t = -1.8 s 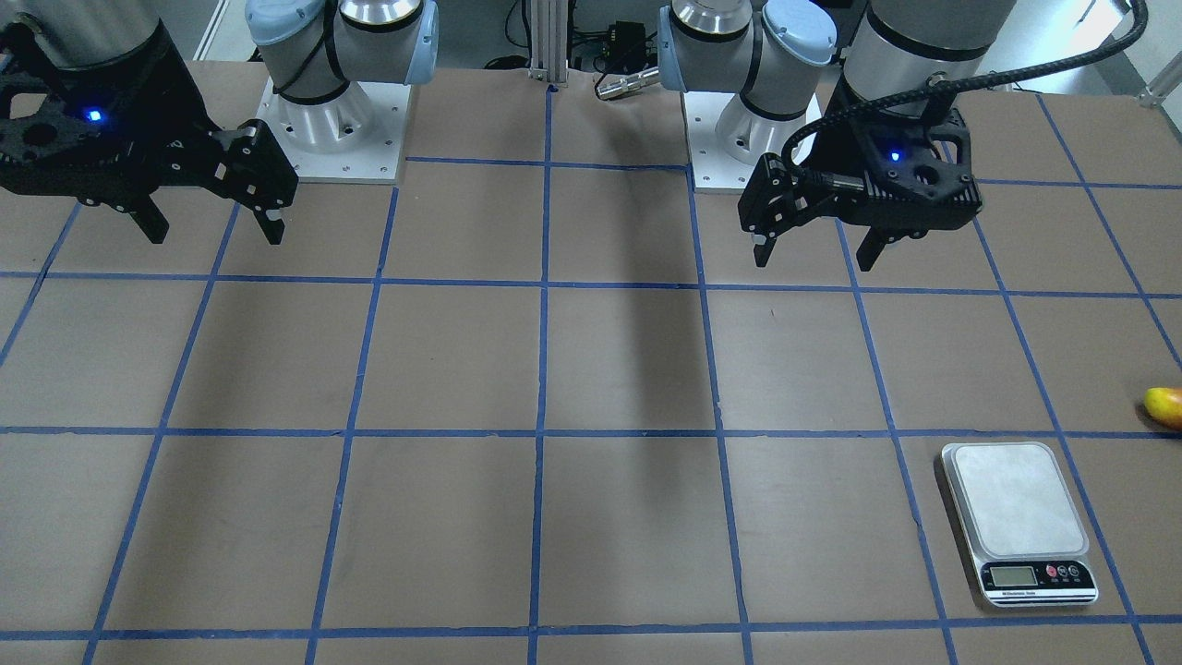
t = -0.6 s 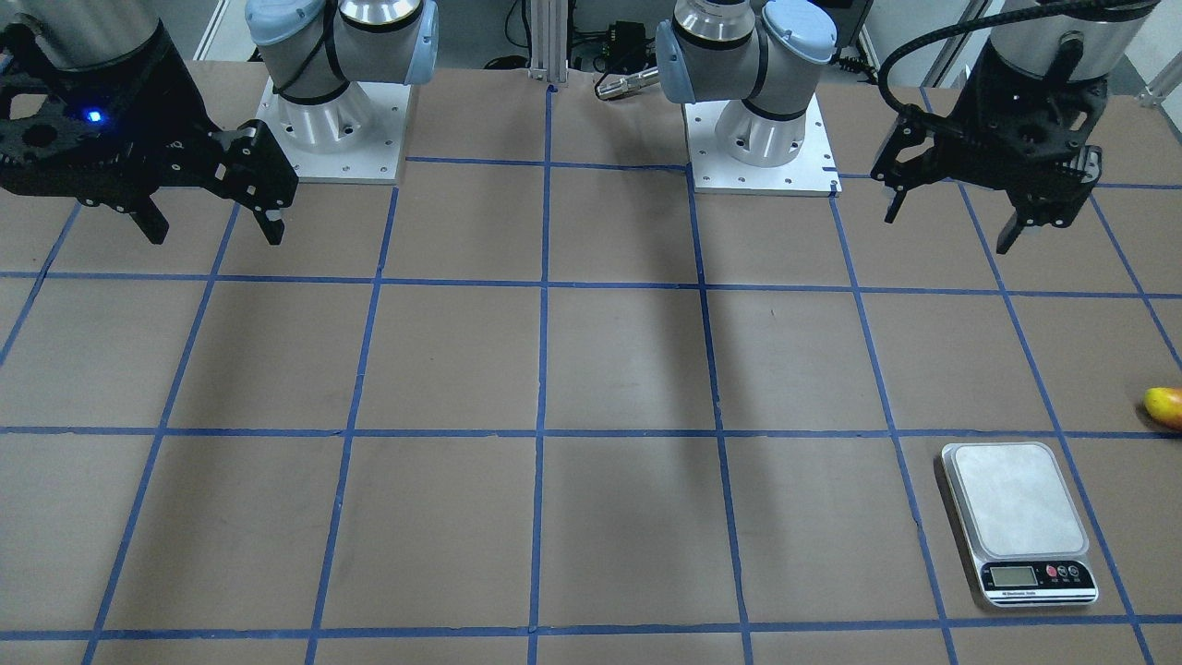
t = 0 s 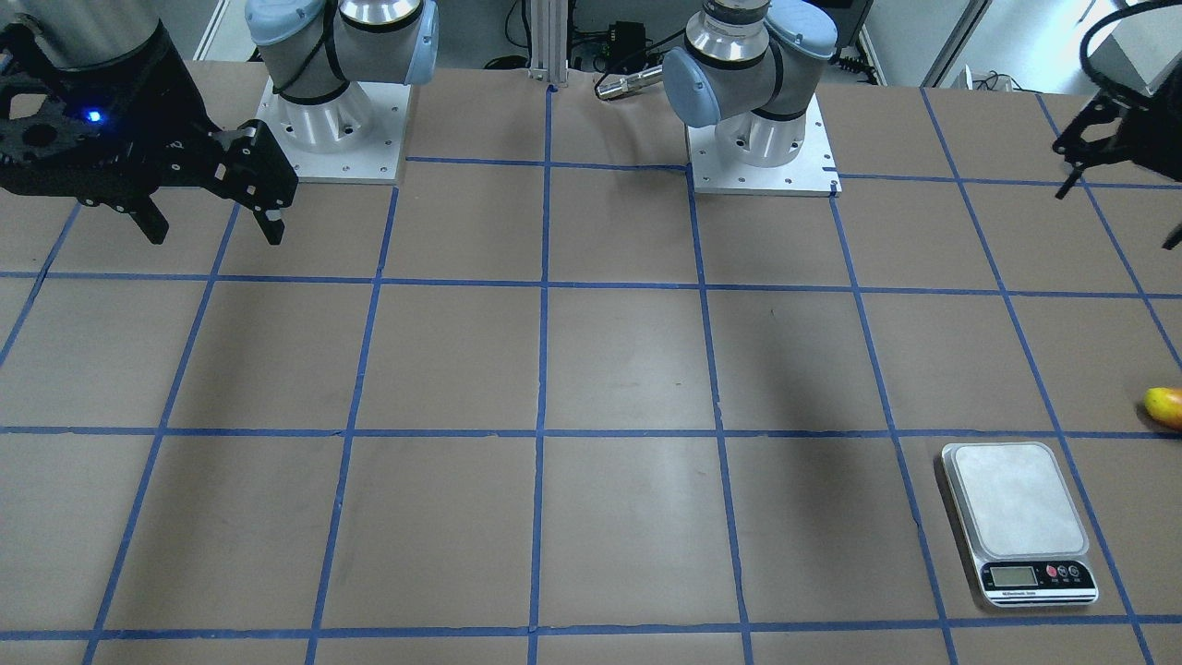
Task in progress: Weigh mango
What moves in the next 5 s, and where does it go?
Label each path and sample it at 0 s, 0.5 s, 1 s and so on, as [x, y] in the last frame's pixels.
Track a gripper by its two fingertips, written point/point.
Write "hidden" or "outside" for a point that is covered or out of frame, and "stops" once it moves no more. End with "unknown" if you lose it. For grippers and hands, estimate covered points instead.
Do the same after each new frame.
robot's left gripper: [1158, 243]/[1062, 198] outside/[1180, 205] outside outside outside outside outside/[1171, 390] outside/[1165, 395] outside/[1164, 403] outside outside

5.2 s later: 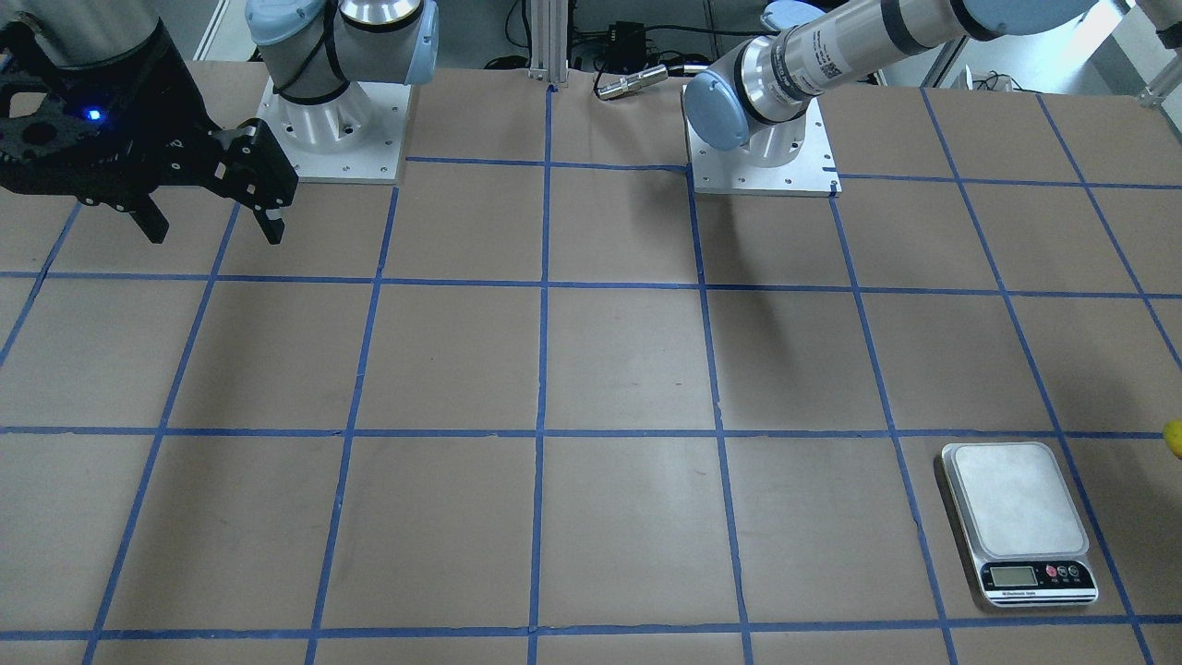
yellow-red mango: [1180, 440] [1129, 462] [1077, 485] [1047, 498] stops
robot's left gripper: outside [1123, 519]/[1100, 473] [1064, 533]/[1043, 488] [1042, 533]/[1022, 490] [1042, 543]/[1016, 490] [1079, 525]/[1039, 457] [1124, 416]/[1074, 345] [1111, 285]/[1046, 221] [1075, 232]/[996, 182] [965, 230]/[879, 197] [867, 227]/[779, 210]

